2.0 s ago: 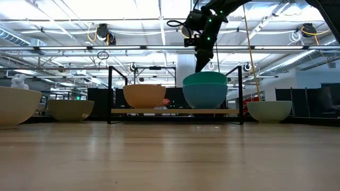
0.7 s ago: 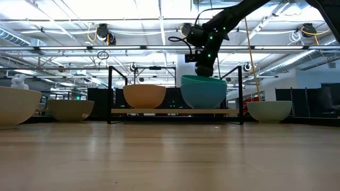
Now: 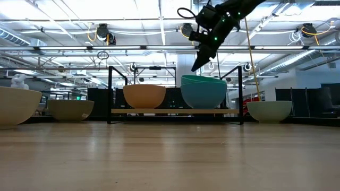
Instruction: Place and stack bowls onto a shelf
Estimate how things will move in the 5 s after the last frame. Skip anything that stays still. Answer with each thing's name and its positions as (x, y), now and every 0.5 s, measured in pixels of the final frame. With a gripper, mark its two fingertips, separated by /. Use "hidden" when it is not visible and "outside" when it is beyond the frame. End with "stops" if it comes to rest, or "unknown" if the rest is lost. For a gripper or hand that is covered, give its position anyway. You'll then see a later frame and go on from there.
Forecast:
robot's right gripper: (196, 75)/(196, 75) (194, 81)/(194, 81) (200, 64)/(200, 64) (203, 79)/(203, 79) (203, 96)/(203, 96) (202, 95)/(202, 95) (198, 93)/(198, 93) (196, 90)/(196, 90) (210, 60)/(210, 60) (235, 9)/(235, 9) outside

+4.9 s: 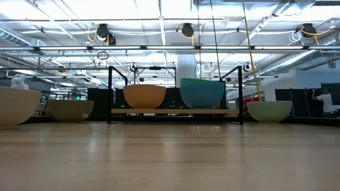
lavender bowl: hidden hidden hidden hidden hidden hidden hidden (12, 22) (77, 27) (119, 33) (142, 38)
robot's left gripper: outside outside outside outside outside outside outside (8, 2)/(8, 1) (87, 25)/(87, 25) (132, 27)/(132, 26) (155, 31)/(155, 30)

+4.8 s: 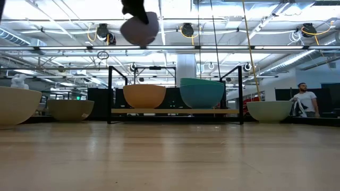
orange bowl: (144, 96) (144, 96) (144, 96) (144, 96) (144, 96) (144, 96) (135, 96) stops
lavender bowl: (140, 30) (146, 54) (148, 69) (147, 74) (146, 75) (144, 76) (135, 90) stops
robot's left gripper: (149, 26)/(149, 26) (156, 50)/(156, 49) (157, 66)/(157, 66) (157, 72)/(157, 72) (157, 74)/(158, 74) (157, 74)/(158, 74) (139, 95)/(141, 95) (153, 83)/(155, 82) (154, 77)/(156, 76) (149, 60)/(151, 59) (141, 28)/(142, 26)

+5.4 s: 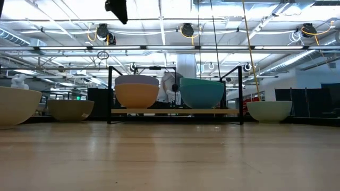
robot's right gripper: outside outside outside (283, 6)/(280, 9) (322, 5)/(317, 12) outside outside outside outside outside outside

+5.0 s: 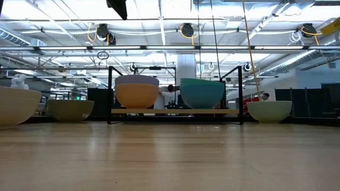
red bowl: hidden hidden (277, 11) (235, 12) (203, 34) (201, 58) (201, 72) (202, 80) (203, 83) (205, 83) (206, 84)
robot's right gripper: outside outside (297, 48)/(297, 48) (222, 21)/(222, 21) (203, 42)/(203, 42) (208, 68)/(208, 68) (208, 83)/(208, 83) (211, 89)/(211, 89) (206, 90)/(206, 91) (203, 82)/(201, 84) (204, 48)/(203, 48)

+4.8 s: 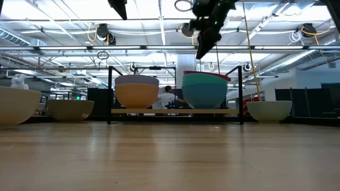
cream bowl: (4, 107) (4, 107) (4, 107) (4, 107) (4, 107) (4, 107) (3, 106) (8, 90) (38, 51) (79, 34) (107, 45)
robot's left gripper: (127, 21)/(127, 18) (123, 24)/(125, 21) (120, 19)/(124, 15) (65, 40)/(71, 38) (34, 61)/(42, 62) (20, 87)/(30, 88) (12, 106)/(20, 107) (19, 96)/(19, 96) (62, 41)/(62, 41) (104, 25)/(104, 24) (141, 27)/(142, 27)
robot's right gripper: (202, 64)/(201, 64) (212, 19)/(211, 20) outside outside stops

